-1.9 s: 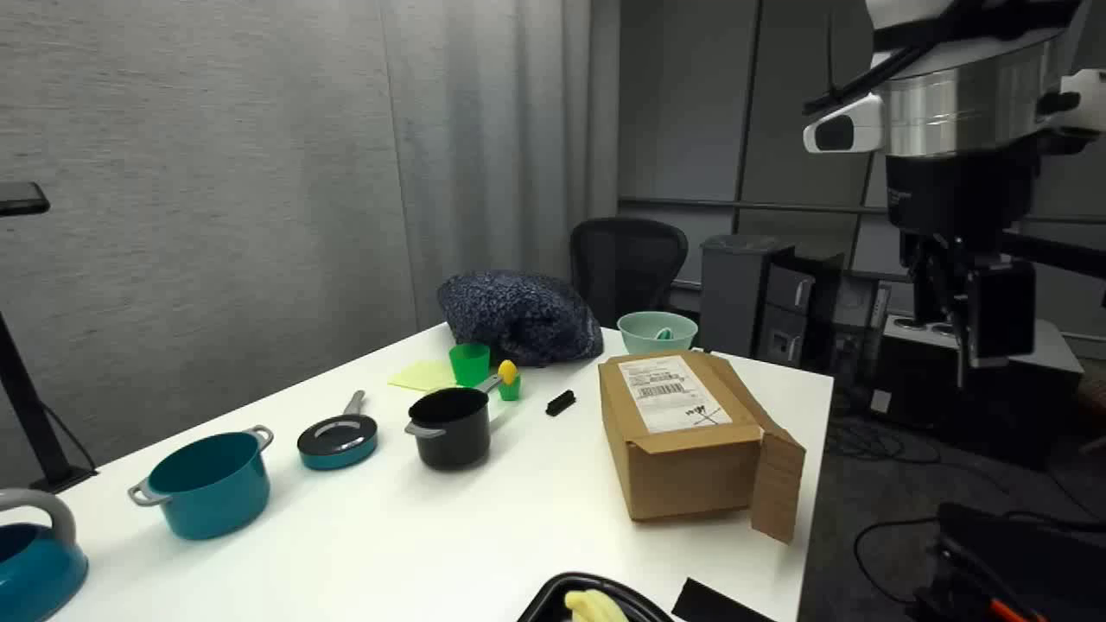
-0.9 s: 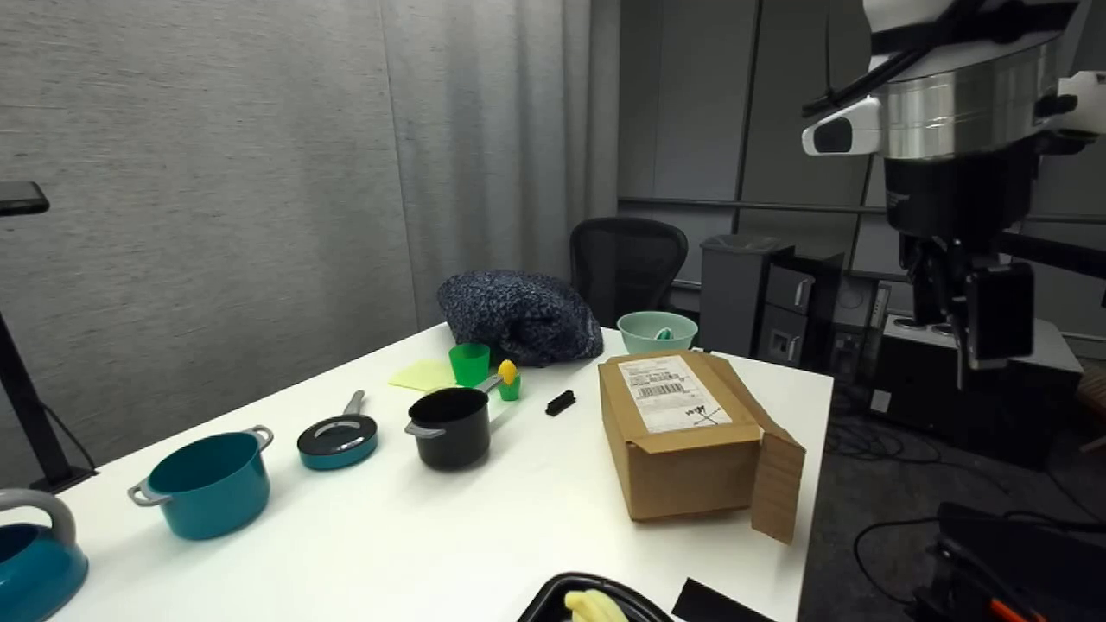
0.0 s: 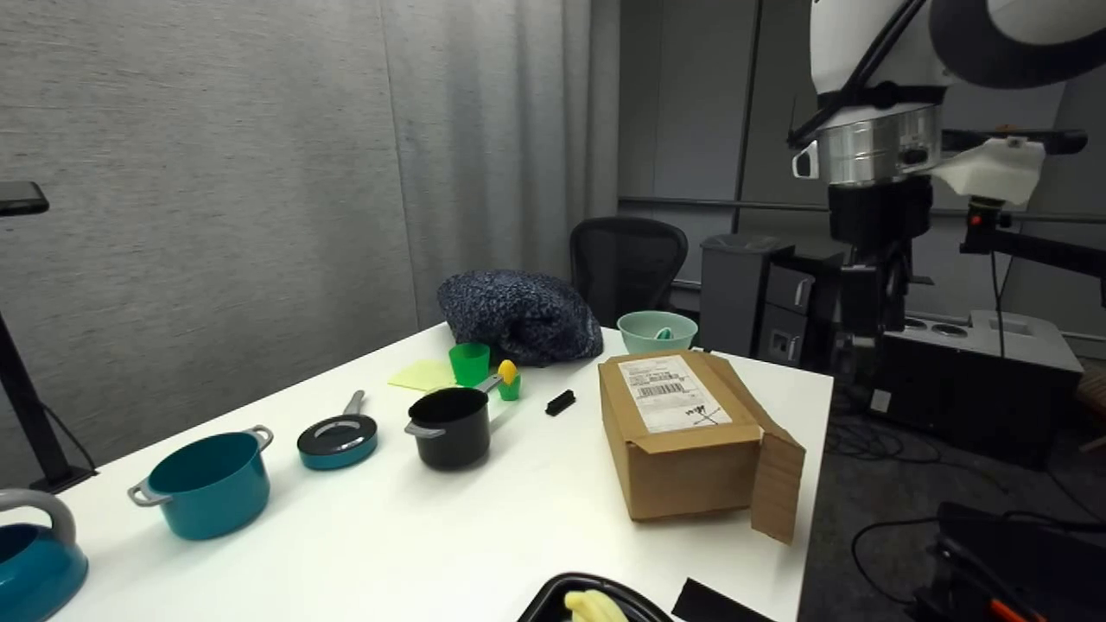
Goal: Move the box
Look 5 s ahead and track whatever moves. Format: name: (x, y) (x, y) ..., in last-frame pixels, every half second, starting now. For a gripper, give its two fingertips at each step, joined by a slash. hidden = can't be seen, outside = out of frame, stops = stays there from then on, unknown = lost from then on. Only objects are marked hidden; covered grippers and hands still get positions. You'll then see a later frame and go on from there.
brown cardboard box with shipping label: (691, 439) (691, 439) (691, 439) (691, 439) (691, 439) (690, 439) (673, 439) (619, 442) (596, 449) (581, 456) (572, 458)
black robot gripper: (852, 354)/(887, 340) (833, 361)/(879, 351) (814, 367)/(872, 362) (796, 374)/(865, 372) (790, 391)/(848, 386) (778, 408)/(815, 403) (740, 417)/(748, 415) (676, 405)/(683, 403) (666, 412)/(672, 411) (660, 432)/(666, 432) (644, 424)/(651, 424)

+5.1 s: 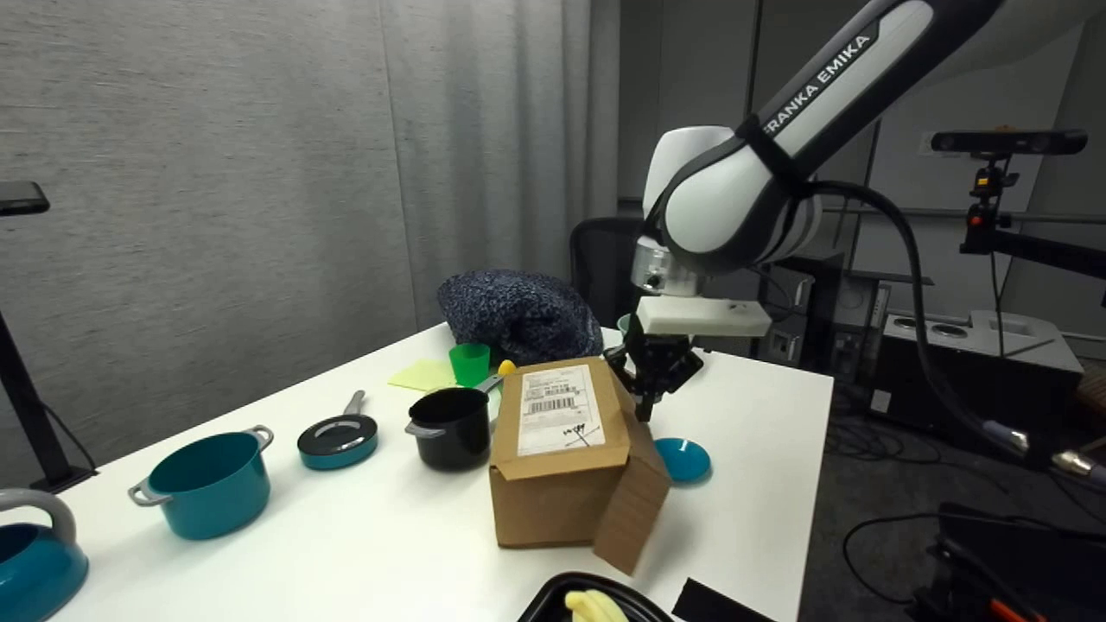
brown cardboard box with shipping label: (570, 458) (572, 461) (572, 461) (572, 461) (572, 461) (572, 463) (572, 470) (577, 481) (591, 484) (610, 482) (629, 479)
black robot gripper: (639, 420)/(646, 420) (662, 335)/(669, 336) (650, 308)/(657, 310) (621, 329)/(628, 330) (601, 343)/(608, 345) (593, 356)/(600, 358) (574, 387)/(581, 389) (571, 393)/(578, 394) (589, 386)/(596, 386) (613, 377)/(621, 376) (638, 367)/(646, 365)

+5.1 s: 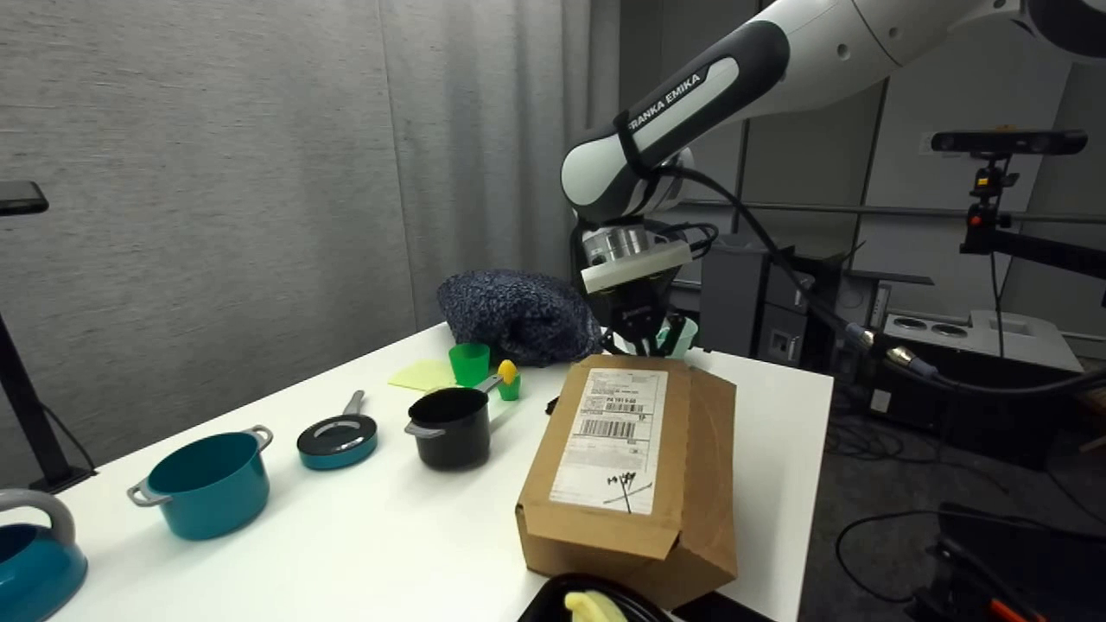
brown cardboard box with shipping label: (634, 479) (630, 484) (629, 486) (629, 486) (629, 486) (629, 486) (629, 486) (629, 486) (629, 486) (628, 486) (608, 485)
black robot gripper: (645, 365)/(653, 363) (646, 340)/(653, 340) (618, 329)/(625, 329) (580, 328)/(587, 330) (582, 344)/(589, 345) (595, 364)/(602, 364) (611, 382)/(618, 380) (616, 382)/(623, 380) (668, 415)/(675, 413) (710, 453)/(717, 451) (692, 474)/(699, 472)

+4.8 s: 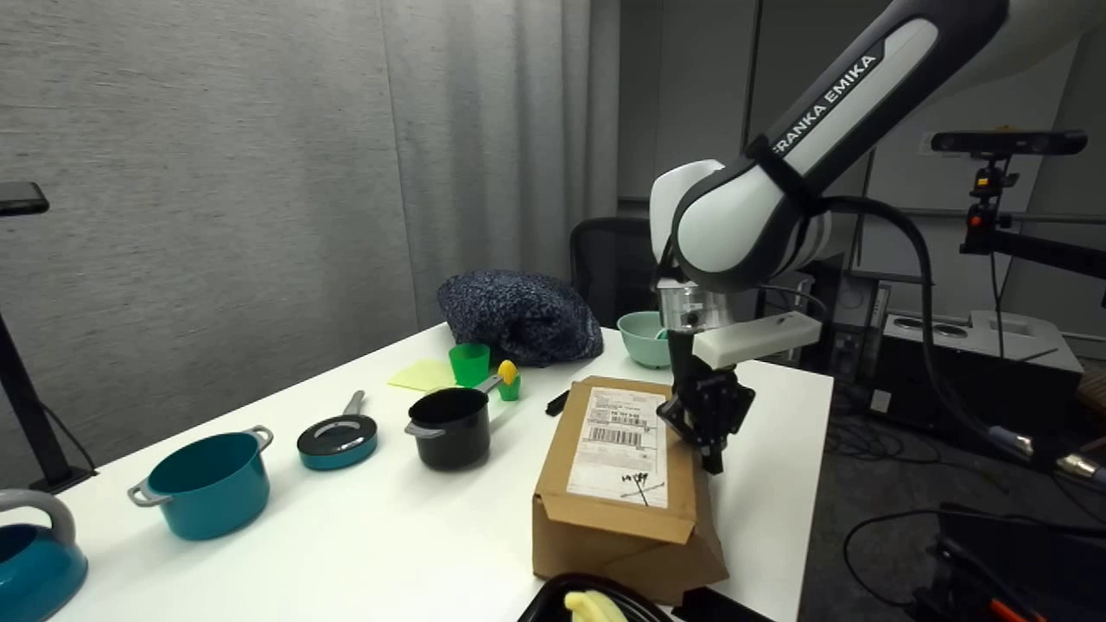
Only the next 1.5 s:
brown cardboard box with shipping label: (626, 487) (582, 482) (547, 471) (515, 460)
black robot gripper: (710, 472)/(717, 470) (665, 477)/(672, 475) (624, 473)/(631, 471) (586, 468)/(593, 466)

